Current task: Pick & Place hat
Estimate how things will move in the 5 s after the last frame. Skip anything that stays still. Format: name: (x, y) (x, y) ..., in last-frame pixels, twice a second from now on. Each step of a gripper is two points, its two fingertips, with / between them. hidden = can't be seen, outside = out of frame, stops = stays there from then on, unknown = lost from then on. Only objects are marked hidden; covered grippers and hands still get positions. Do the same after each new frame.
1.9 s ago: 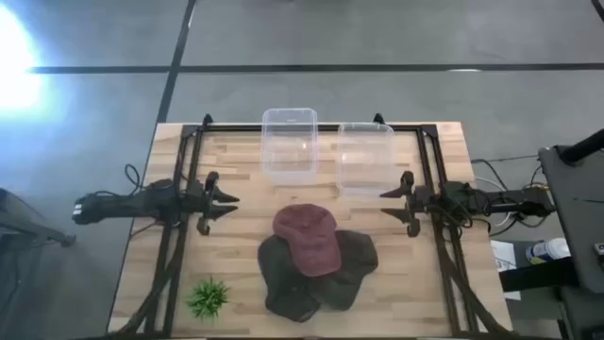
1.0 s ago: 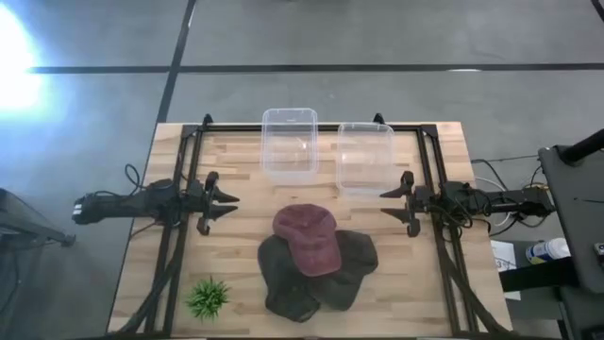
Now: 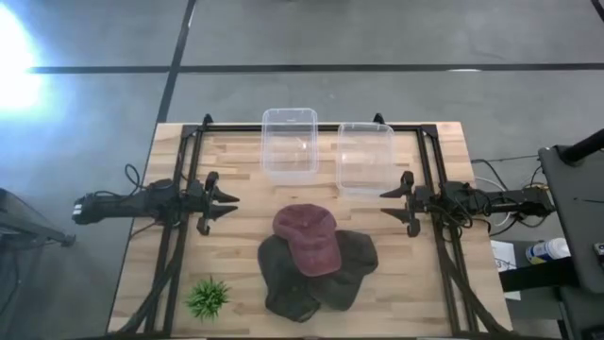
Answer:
robot's right gripper: (381, 209)/(379, 197) (381, 209)/(379, 197) (381, 209)/(379, 197) (381, 209)/(379, 197) (381, 209)/(379, 197) (381, 209)/(379, 197) (387, 200)/(383, 192) (392, 173)/(387, 174) (360, 228)/(365, 223) (346, 265)/(350, 252) (329, 277)/(328, 263)

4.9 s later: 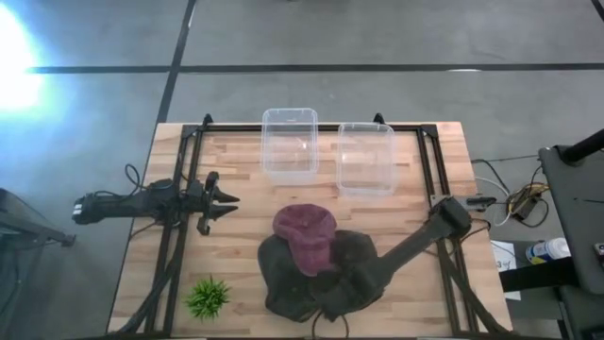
maroon cap: (308, 238) (304, 236) (300, 228) (295, 214) (291, 212) (299, 221) (312, 228) (308, 227) (308, 225) (311, 220) (306, 220)
robot's right gripper: (332, 275)/(331, 261) (324, 280)/(325, 267) (316, 265)/(318, 253) (302, 243)/(304, 234) (292, 234)/(292, 234) (309, 167)/(309, 167) (301, 186)/(302, 185) (306, 275)/(307, 260) (296, 275)/(299, 259) (298, 246)/(300, 232) (302, 226)/(302, 225)

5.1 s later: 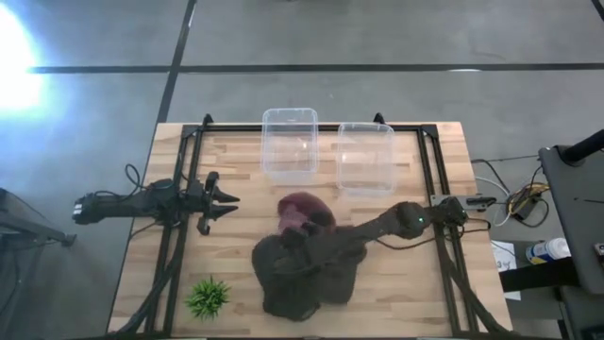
maroon cap: (305, 220) (305, 175) (334, 176) (364, 176) stops
black cap: (283, 279) (275, 291) (275, 291) (275, 291) (275, 291) (275, 291) (275, 291) (275, 291) (275, 292) (271, 267) (266, 236)
dark gray cap: (334, 264) (328, 277) (328, 277) (328, 277) (328, 277) (328, 277) (328, 277) (328, 277) (328, 277) (326, 267) (324, 254)
clear plastic bin: (366, 160) (366, 160) (367, 164) (368, 169) stops
robot's left gripper: (239, 202)/(238, 208) (239, 202)/(238, 208) (239, 202)/(238, 208) (239, 202)/(238, 208) (239, 202)/(237, 203) (235, 191)/(232, 191) (235, 222)/(232, 227) (244, 251)/(243, 255) (256, 246)/(257, 250) (263, 268)/(262, 271) (259, 259)/(259, 260)
robot's right gripper: (302, 226)/(302, 226) (328, 175)/(328, 175) (359, 129)/(359, 129) (381, 161)/(381, 161) (368, 169)/(376, 167) (345, 166)/(360, 159) (339, 207)/(354, 199) (308, 272)/(321, 263) (278, 306)/(289, 298) (274, 286)/(286, 280) (281, 275)/(292, 267)

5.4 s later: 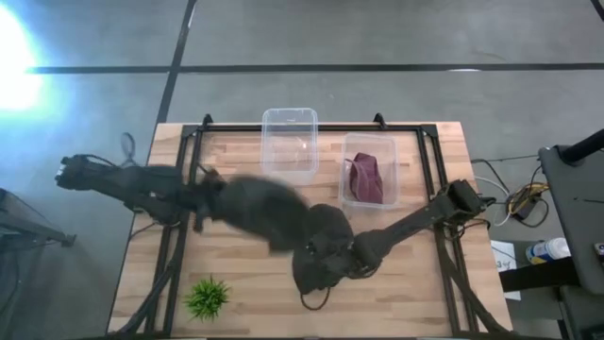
black cap: (262, 212) (269, 145) (277, 143) stops
dark gray cap: (323, 244) (322, 243) (322, 243) (322, 243) (322, 243) (323, 238) (323, 238) (314, 236) (295, 228) (284, 225) (285, 230)
robot's left gripper: (240, 210)/(240, 210) (268, 145)/(268, 145) (278, 144)/(278, 144) (259, 134)/(263, 139) (244, 154)/(247, 160) (252, 171)/(255, 178) (251, 213)/(253, 220) (236, 244)/(239, 249) (236, 245)/(239, 250) (246, 246)/(250, 247) (245, 239)/(249, 239)
robot's right gripper: (299, 276)/(311, 268) (299, 280)/(311, 273) (312, 299)/(325, 293) (305, 314)/(317, 310) (296, 294)/(307, 294) (307, 284)/(319, 284) (324, 265)/(338, 259) (296, 280)/(308, 274) (263, 251)/(273, 243) (283, 236)/(295, 231) (275, 251)/(287, 247)

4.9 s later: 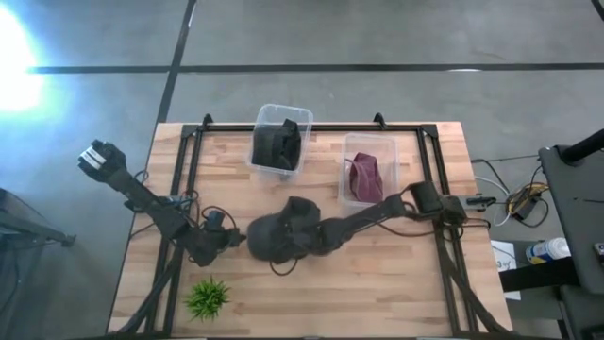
dark gray cap: (285, 230) (285, 230) (285, 230) (282, 231) (279, 230) (269, 206) (251, 144) (261, 127) (268, 133) (274, 139) (278, 143)
robot's left gripper: (245, 240)/(248, 239) (242, 240)/(246, 239) (244, 238)/(247, 238) (249, 238)/(251, 238) (257, 240)/(258, 240) (249, 220)/(249, 220) (218, 157)/(218, 157) (250, 145)/(250, 145) (272, 139)/(272, 139) (275, 143)/(275, 143) (269, 135)/(271, 135)
robot's right gripper: (277, 250)/(289, 246) (276, 249)/(289, 246) (277, 249)/(289, 246) (269, 249)/(281, 246) (265, 250)/(276, 248) (285, 260)/(296, 253) (303, 245)/(316, 239) (304, 247)/(316, 242) stops

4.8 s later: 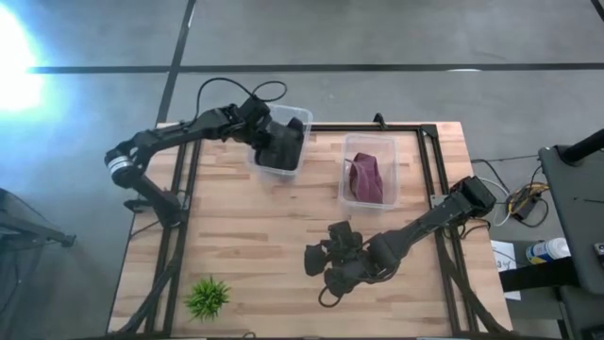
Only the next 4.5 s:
robot's left gripper: (275, 144)/(275, 144) (263, 135)/(268, 137) (241, 125)/(246, 129) (235, 153)/(234, 158) (233, 193)/(227, 199) (220, 184)/(215, 190) (221, 199)/(215, 206) (231, 197)/(227, 203) (240, 207)/(237, 212) (239, 209)/(237, 215)
robot's right gripper: (307, 247)/(319, 242) (307, 247)/(320, 242) (308, 251)/(320, 244) (305, 251)/(315, 240) (277, 246)/(279, 235) (302, 198)/(302, 187) (341, 188)/(340, 177) (373, 192)/(369, 180) (378, 199)/(375, 187) (374, 205)/(372, 193)

